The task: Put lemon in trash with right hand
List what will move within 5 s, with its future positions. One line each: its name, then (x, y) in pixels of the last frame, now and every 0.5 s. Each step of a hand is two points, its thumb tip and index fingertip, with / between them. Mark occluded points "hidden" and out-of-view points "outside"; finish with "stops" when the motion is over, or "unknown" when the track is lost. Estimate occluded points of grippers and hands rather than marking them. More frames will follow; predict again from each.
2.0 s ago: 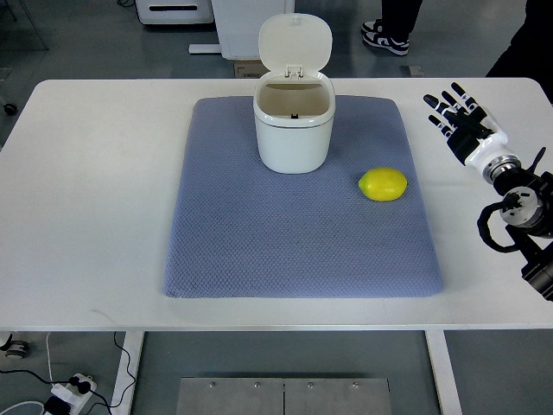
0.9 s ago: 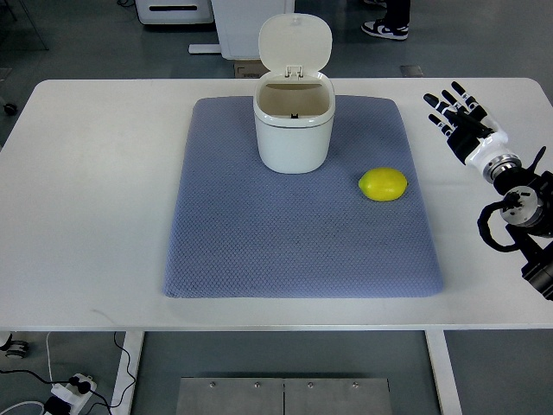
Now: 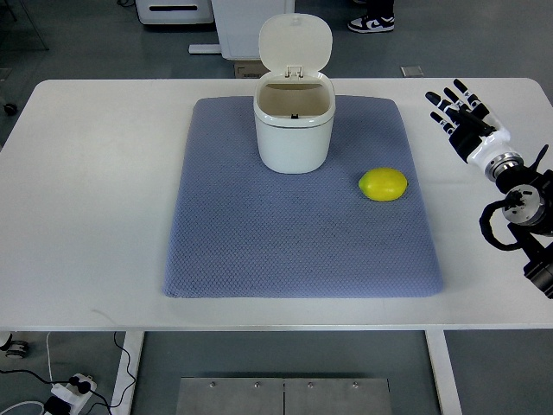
black and white five-fingered robot hand: (427, 94)/(455, 80) (430, 88)/(459, 74) (437, 82)/(466, 60) (432, 99)/(453, 56) (434, 106)/(444, 45) (444, 96)/(440, 26) (442, 110)/(426, 41) (421, 142)/(394, 76) (405, 172)/(372, 111) (386, 192)/(357, 137) (384, 202)/(358, 158)

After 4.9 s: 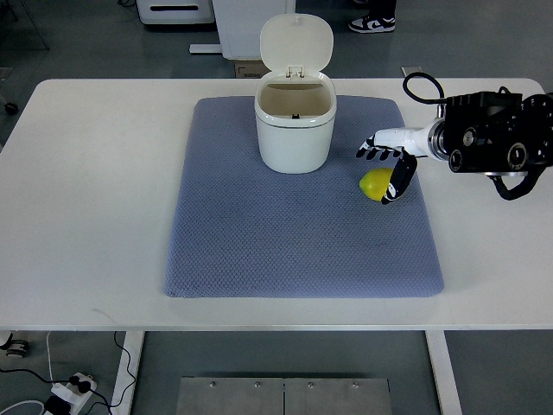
yellow lemon: (383, 184) (384, 185) (385, 184) (400, 158) (418, 91) (372, 67) (317, 55) (295, 63) (295, 73) (299, 80) (300, 86)
black and white five-fingered robot hand: (385, 202)/(358, 156) (383, 203)/(361, 167) (381, 200)/(364, 173) (395, 174)/(380, 148) (412, 109)/(397, 80) (366, 86)/(352, 55) (311, 75)/(297, 42) (287, 82)/(276, 50) (286, 89)/(277, 58) (288, 95)/(281, 65) (291, 97)/(284, 68)

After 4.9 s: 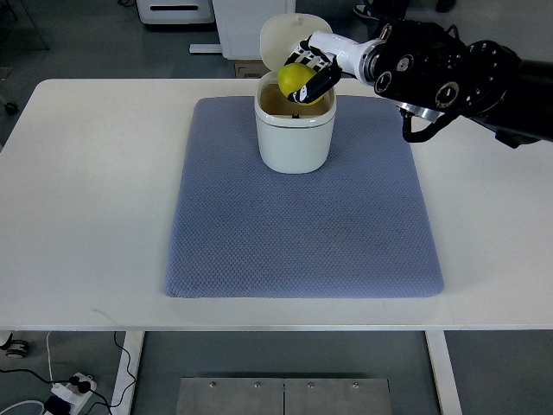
yellow lemon: (301, 84) (296, 102) (290, 120) (288, 130) stops
black and white five-fingered robot hand: (289, 98)/(283, 68) (299, 90)/(290, 69) (308, 83)/(296, 69) (338, 75)/(325, 61) (379, 72)/(373, 39) (388, 79)/(407, 12) (395, 60)/(426, 14) (409, 37)/(442, 13) (402, 37)/(426, 33) (417, 62)/(442, 60) (413, 78)/(440, 74)

